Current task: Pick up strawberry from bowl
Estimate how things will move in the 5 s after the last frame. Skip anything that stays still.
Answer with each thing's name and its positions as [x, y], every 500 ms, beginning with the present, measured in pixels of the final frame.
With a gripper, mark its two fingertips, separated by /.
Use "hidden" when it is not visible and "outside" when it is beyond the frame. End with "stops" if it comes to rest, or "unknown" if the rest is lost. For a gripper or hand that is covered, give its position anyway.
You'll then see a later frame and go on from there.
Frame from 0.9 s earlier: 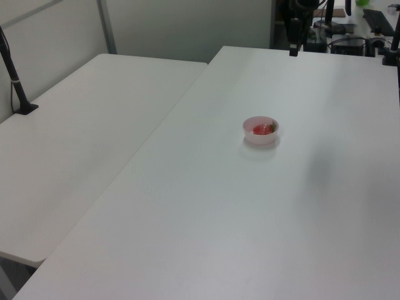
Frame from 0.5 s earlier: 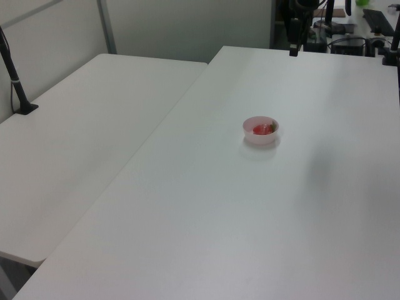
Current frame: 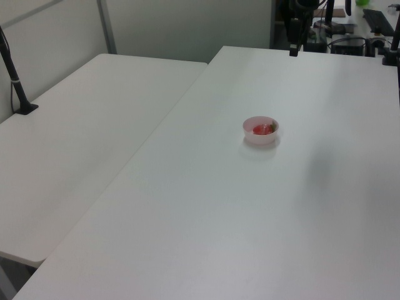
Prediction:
red strawberry: [264, 130] [264, 130] [264, 130] [264, 130] [265, 132] [264, 133] [265, 119] [266, 93] [261, 99] [261, 109] [262, 107]
gripper: [303, 45]/[294, 56] [298, 51]/[299, 65] [274, 84]/[277, 98] [262, 111]/[265, 126] [260, 126]/[264, 141] [263, 135]/[264, 141] [263, 123]/[265, 130] [264, 94]/[265, 100] [259, 99]/[259, 105] [259, 102]/[259, 110] [265, 74]/[259, 88]

